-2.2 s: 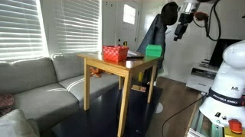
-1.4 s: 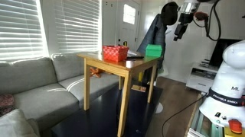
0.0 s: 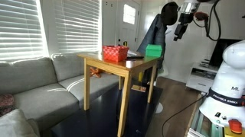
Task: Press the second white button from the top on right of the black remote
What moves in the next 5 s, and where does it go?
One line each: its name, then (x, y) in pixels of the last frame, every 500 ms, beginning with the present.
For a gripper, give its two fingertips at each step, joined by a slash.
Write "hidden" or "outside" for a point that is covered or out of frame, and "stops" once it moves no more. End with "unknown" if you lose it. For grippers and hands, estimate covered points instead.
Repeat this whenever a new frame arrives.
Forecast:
gripper: (179, 39)/(175, 41) (179, 39)/(175, 41) (176, 39)/(173, 41) (163, 36)/(163, 37) (152, 36)/(155, 36) (147, 40)/(149, 41) (141, 45)/(142, 45) (138, 45)/(138, 45) (138, 47)/(138, 47) (136, 51)/(136, 51) (133, 52)/(133, 52)

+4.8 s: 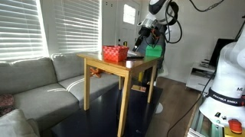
gripper: (134, 52)/(134, 52) (132, 53)/(132, 53) (131, 55)/(131, 55) (130, 56)/(130, 56) (130, 55)/(130, 55) (130, 56)/(130, 56) (130, 56)/(130, 56) (130, 56)/(130, 56) (130, 56)/(130, 56) (130, 56)/(130, 56) (133, 49)/(133, 49)

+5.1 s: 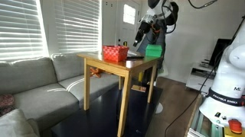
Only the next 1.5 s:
gripper: (135, 47)/(135, 47) (145, 43)/(144, 42) (155, 37)/(152, 37) (156, 37)/(153, 37)

